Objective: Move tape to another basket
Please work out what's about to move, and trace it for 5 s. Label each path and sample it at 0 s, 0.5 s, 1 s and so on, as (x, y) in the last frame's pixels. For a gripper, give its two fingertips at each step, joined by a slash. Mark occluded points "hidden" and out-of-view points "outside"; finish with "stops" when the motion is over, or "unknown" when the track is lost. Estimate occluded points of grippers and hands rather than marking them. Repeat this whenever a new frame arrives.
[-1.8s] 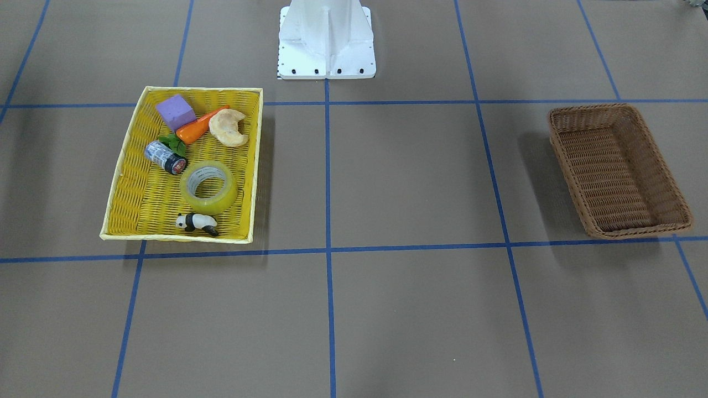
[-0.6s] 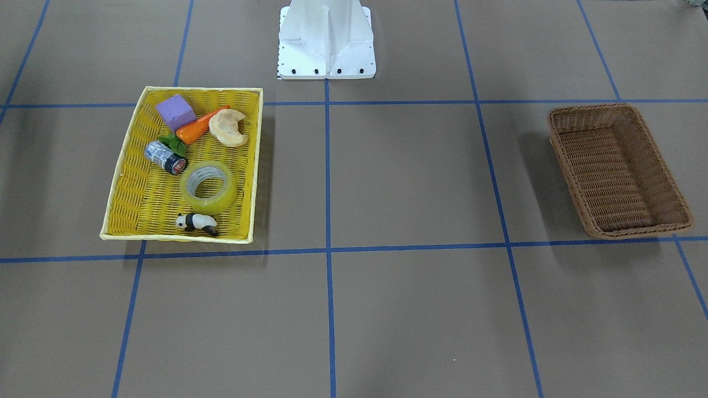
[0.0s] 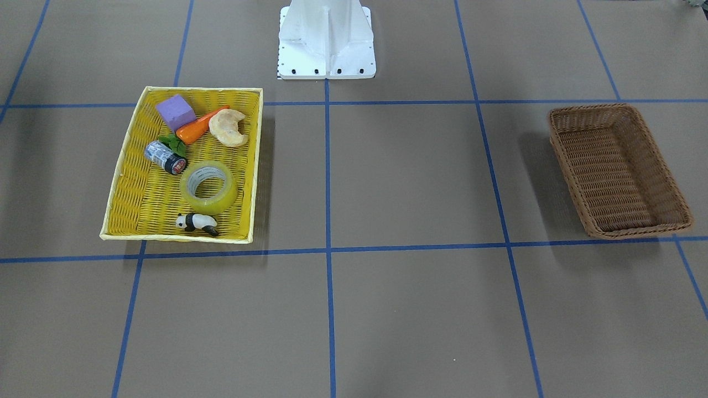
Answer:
yellow tape roll: (210, 187) (210, 187) (210, 187) (210, 187) (210, 187) (210, 187) (210, 187) (210, 187) (211, 185) (216, 175) (221, 164)
robot's right gripper: outside outside outside outside (56, 159)/(9, 170) (145, 161)/(104, 173) (193, 168)/(156, 182) (204, 174)/(171, 187) (203, 181)/(180, 191) (195, 184)/(186, 188) (195, 172)/(186, 175)

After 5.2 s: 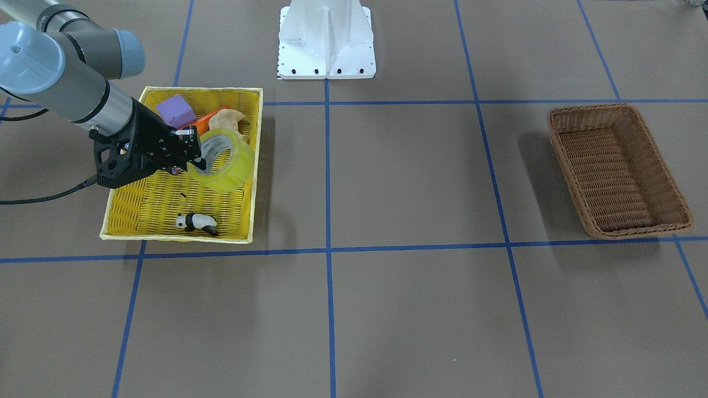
yellow tape roll: (222, 160) (267, 128) (311, 96) (339, 76) (350, 70) (361, 63) (365, 58) (371, 49) (377, 42) (379, 39) (381, 37)
robot's left gripper: outside outside/(702, 132) (698, 140)/(674, 127) (629, 144)/(604, 130) (549, 154)/(518, 133) (523, 164)/(493, 142) (487, 138)/(469, 122) (455, 96)/(452, 79) (411, 58)/(413, 33) (391, 42)/(392, 16) (388, 36)/(389, 13)
robot's right gripper: (209, 162)/(200, 165) (246, 125)/(238, 129) (293, 102)/(287, 107) (338, 80)/(333, 86) (348, 75)/(343, 81) (349, 73)/(344, 79) (351, 69)/(346, 75) (359, 60)/(356, 66) (370, 49)/(367, 55) (372, 45)/(370, 50) (373, 44)/(370, 50)

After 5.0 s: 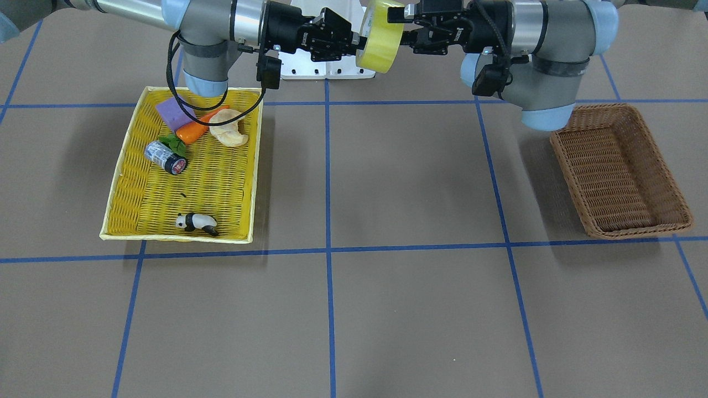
yellow tape roll: (382, 36) (384, 36) (402, 48) (422, 61) (484, 132) (559, 181) (637, 223) (666, 197) (654, 183) (635, 181) (628, 181)
robot's left gripper: (387, 35)/(388, 13) (385, 25)/(385, 17) (388, 23)/(388, 16) (419, 46)/(421, 39) (487, 121)/(488, 114) (546, 187)/(544, 183) (621, 223)/(614, 221) (655, 190)/(646, 189) (637, 172)/(628, 172) (618, 173)/(609, 173) (610, 173)/(601, 172)
robot's right gripper: (373, 44)/(370, 50) (373, 42)/(369, 50) (366, 27)/(356, 53) (331, 54)/(321, 82) (285, 117)/(264, 143) (208, 181)/(176, 199) (127, 202)/(85, 217) (39, 198)/outside outside stops

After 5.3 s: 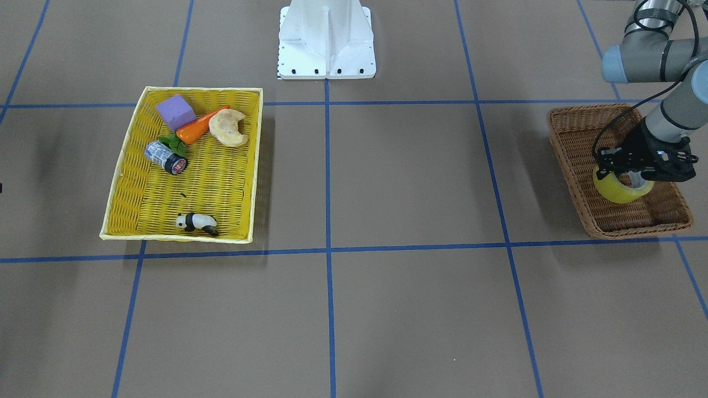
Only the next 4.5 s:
robot's left gripper: (611, 173)/(601, 172) (618, 173)/(595, 171) (667, 157)/(631, 153) outside outside outside outside outside stops
robot's right gripper: (0, 189)/outside (1, 190)/outside outside outside outside outside outside outside outside outside

